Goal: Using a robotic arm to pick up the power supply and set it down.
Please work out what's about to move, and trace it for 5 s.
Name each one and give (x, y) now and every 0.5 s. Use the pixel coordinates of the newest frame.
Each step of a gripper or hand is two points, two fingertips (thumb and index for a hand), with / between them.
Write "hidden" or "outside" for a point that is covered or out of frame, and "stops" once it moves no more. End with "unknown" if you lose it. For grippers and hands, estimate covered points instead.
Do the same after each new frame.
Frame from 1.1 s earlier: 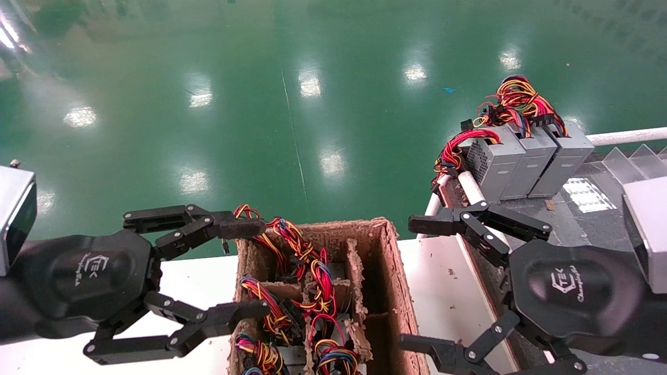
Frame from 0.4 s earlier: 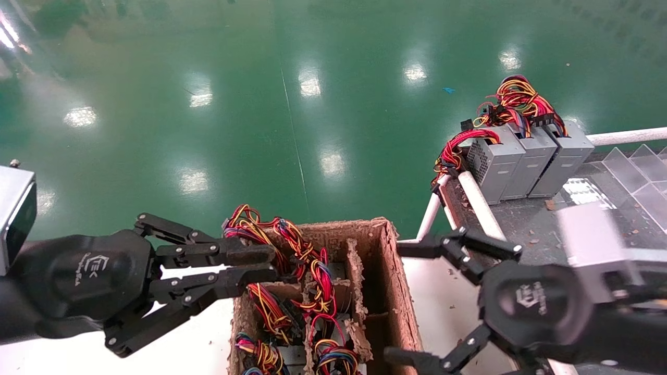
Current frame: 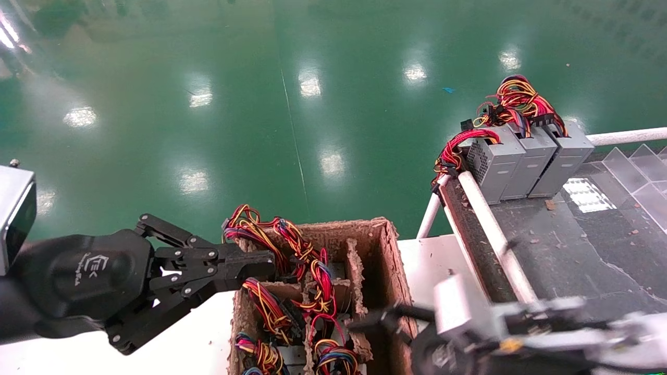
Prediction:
grey power supply with coloured cables: hidden hidden hidden hidden hidden (279, 359) (364, 273) (519, 197) (577, 198) (543, 185) (521, 177)
black smartphone: hidden hidden hidden hidden (329, 28) (352, 72) (663, 40) hidden hidden hidden hidden
human hand: outside outside outside outside (333, 30)/(320, 39) (336, 50)/(342, 71) (652, 41)/(653, 50) outside outside outside outside
robot's left gripper: (276, 268)/(275, 259) (276, 269)/(275, 258) (274, 285)/(272, 244) (266, 312)/(262, 224) (257, 327)/(254, 216) stops
robot's right gripper: outside/(363, 342) outside outside outside outside (286, 339)/(287, 333) (399, 220)/(401, 215) (568, 125)/(571, 120) (634, 127)/(637, 124) (580, 128)/(582, 126) (545, 109)/(547, 107)

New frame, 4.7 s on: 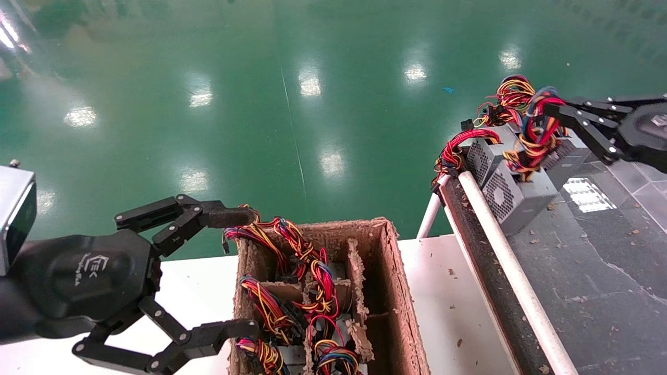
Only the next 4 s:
robot's right gripper: (559, 117)/(562, 115) (545, 113)/(548, 110) (547, 126)/(556, 117) (525, 142)/(545, 115) (493, 178)/(515, 134) (460, 228)/(476, 170) (431, 307)/(437, 227) (420, 359)/(421, 262) (422, 350)/(423, 256)

